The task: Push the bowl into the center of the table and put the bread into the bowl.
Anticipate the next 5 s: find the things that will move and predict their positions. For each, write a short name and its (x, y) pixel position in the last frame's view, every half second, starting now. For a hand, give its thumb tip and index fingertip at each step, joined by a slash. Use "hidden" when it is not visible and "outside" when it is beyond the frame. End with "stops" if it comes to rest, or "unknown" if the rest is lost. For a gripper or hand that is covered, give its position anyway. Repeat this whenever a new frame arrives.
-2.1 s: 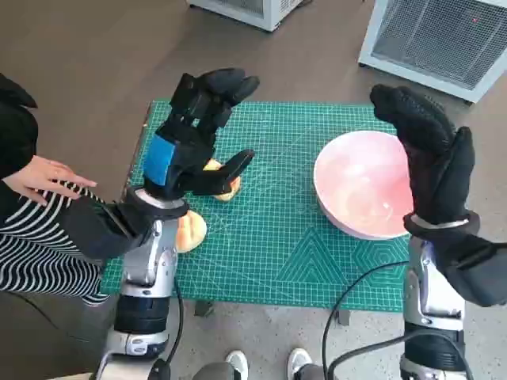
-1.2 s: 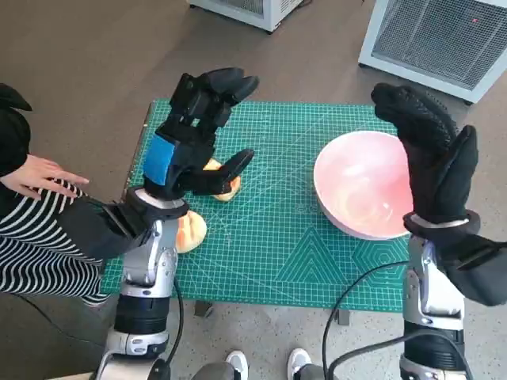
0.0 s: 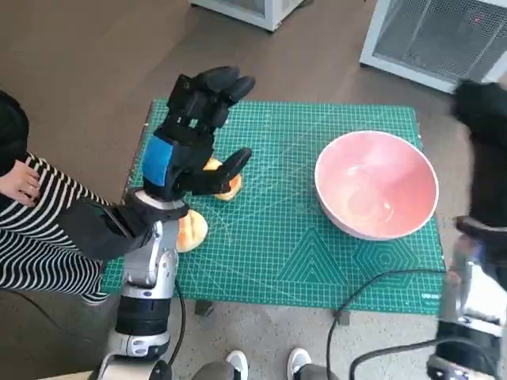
pink bowl: (375, 185) (375, 185) (375, 185) (372, 185) (355, 184) (321, 183) (295, 184) (284, 184) stops
left robot hand: (249, 151)/(237, 70) (251, 153)/(236, 69) (252, 154)/(234, 67) (245, 155)/(227, 68) (236, 159)/(215, 72) (227, 164)/(199, 76) (218, 169)/(187, 81) (218, 172)/(187, 83) (229, 168)/(201, 78) (237, 164)/(216, 71) (239, 162)/(225, 68)
right robot hand: (505, 127)/(459, 87) (505, 148)/(501, 112) (505, 150)/(502, 134) (497, 156)/(463, 141) (467, 145)/(430, 135) (432, 134)/(394, 126) (407, 124)/(368, 117) (398, 117)/(359, 110) (418, 94)/(371, 79) (428, 94)/(371, 70) (429, 109)/(361, 80)
human hand: (34, 170)/(39, 179) (31, 167)/(36, 175) (29, 165)/(35, 173) (29, 164)/(35, 172) (28, 164)/(34, 172) (28, 162)/(34, 171) (30, 157)/(37, 169) (31, 159)/(38, 169) (30, 159)/(38, 169) outside outside

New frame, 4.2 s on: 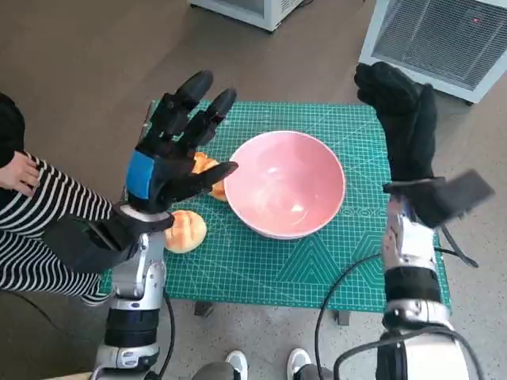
left robot hand: (236, 165)/(210, 74) (238, 163)/(219, 70) (240, 161)/(229, 66) (228, 158)/(226, 64) (170, 155)/(185, 73) (159, 170)/(191, 101) (168, 178)/(204, 118) (185, 184)/(219, 131) (193, 188)/(222, 140) (194, 192)/(221, 148) (195, 195)/(219, 156)
right robot hand: (428, 85)/(377, 64) (429, 100)/(367, 74) (429, 114)/(357, 84) (430, 126)/(350, 92) (432, 126)/(353, 92) (435, 127)/(356, 91) (436, 131)/(359, 95) (438, 135)/(362, 99) (441, 138)/(365, 102) (443, 142)/(368, 104) (444, 145)/(370, 106)

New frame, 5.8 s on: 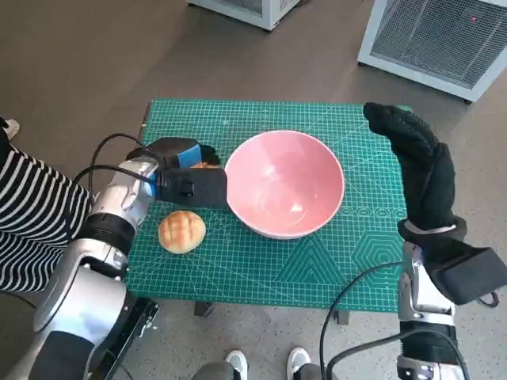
long striped bread roll: (215, 180) (214, 184) (211, 183) (198, 178) (184, 155) (194, 123) (225, 112) (267, 138) (284, 166) (291, 179) (292, 188)
left robot hand: (197, 194)/(219, 161) (196, 192)/(215, 167) (193, 191)/(212, 166) (180, 186)/(200, 161) (162, 164)/(187, 137) (169, 132)/(196, 102) (198, 117)/(228, 87) (240, 139)/(274, 114) (254, 162)/(292, 141) (253, 171)/(298, 145) (240, 172)/(290, 138)
right robot hand: (443, 146)/(368, 107) (441, 145)/(368, 108) (438, 146)/(366, 110) (438, 146)/(366, 111) (438, 144)/(365, 110) (434, 143)/(362, 110) (433, 142)/(360, 109) (437, 144)/(364, 109) (443, 148)/(369, 112) (446, 151)/(372, 114) (445, 154)/(372, 115)

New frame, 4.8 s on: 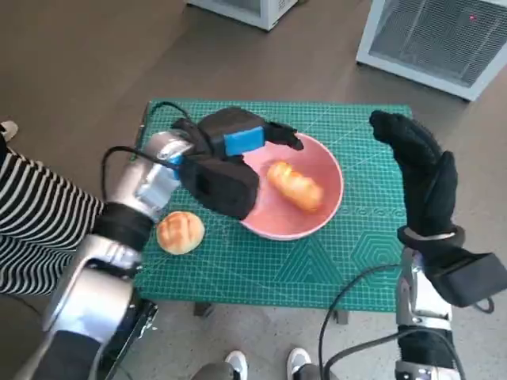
long striped bread roll: (295, 187) (288, 191) (281, 198) stops
round bread bun: (183, 231) (183, 231) (183, 231) (183, 231) (183, 231) (183, 231) (184, 229) (186, 223) (186, 222) (183, 224) (179, 207)
left robot hand: (252, 176)/(302, 147) (223, 165)/(273, 125) (177, 177)/(223, 132) (152, 218)/(200, 173) (157, 236)/(204, 194) (163, 247)/(209, 209) (170, 245)/(213, 212) (174, 239)/(212, 213) (175, 237)/(208, 215) (173, 237)/(205, 217) (167, 222)/(201, 199)
right robot hand: (448, 154)/(374, 115) (442, 154)/(369, 116) (434, 153)/(361, 118) (437, 153)/(362, 118) (436, 152)/(361, 118) (438, 151)/(362, 118) (441, 150)/(364, 117) (442, 150)/(365, 118) (442, 149)/(365, 117) (439, 151)/(363, 119) (439, 153)/(361, 120)

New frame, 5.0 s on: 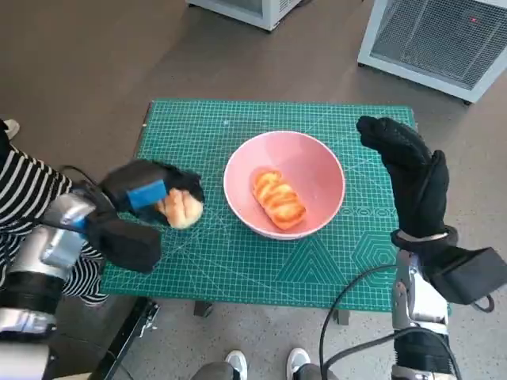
round bread bun: (179, 207) (186, 177) (219, 141) (269, 152) (285, 169) (294, 175) stops
left robot hand: (167, 222)/(201, 199) (171, 193)/(210, 165) (201, 158)/(245, 127) (253, 170)/(298, 145) (267, 187)/(314, 150) (265, 188)/(312, 129) (261, 185)/(292, 99) (253, 169)/(247, 58) (245, 162)/(237, 46) (243, 160)/(235, 43) (242, 159)/(234, 44)
right robot hand: (439, 153)/(361, 120) (440, 153)/(363, 120) (440, 154)/(364, 121) (445, 158)/(368, 124) (452, 162)/(372, 126) (463, 161)/(382, 122) (473, 156)/(388, 114) (476, 132)/(385, 86) (475, 114)/(379, 68) (474, 107)/(377, 62) (473, 105)/(377, 62)

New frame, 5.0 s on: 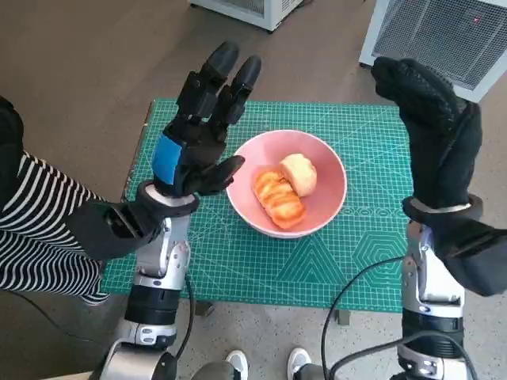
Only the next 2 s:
left robot hand: (242, 159)/(234, 44) (243, 158)/(237, 47) (247, 156)/(241, 50) stops
human hand: outside (34, 158)/(44, 165) (33, 162)/(41, 171) (32, 168)/(39, 177) (33, 172)/(40, 180)

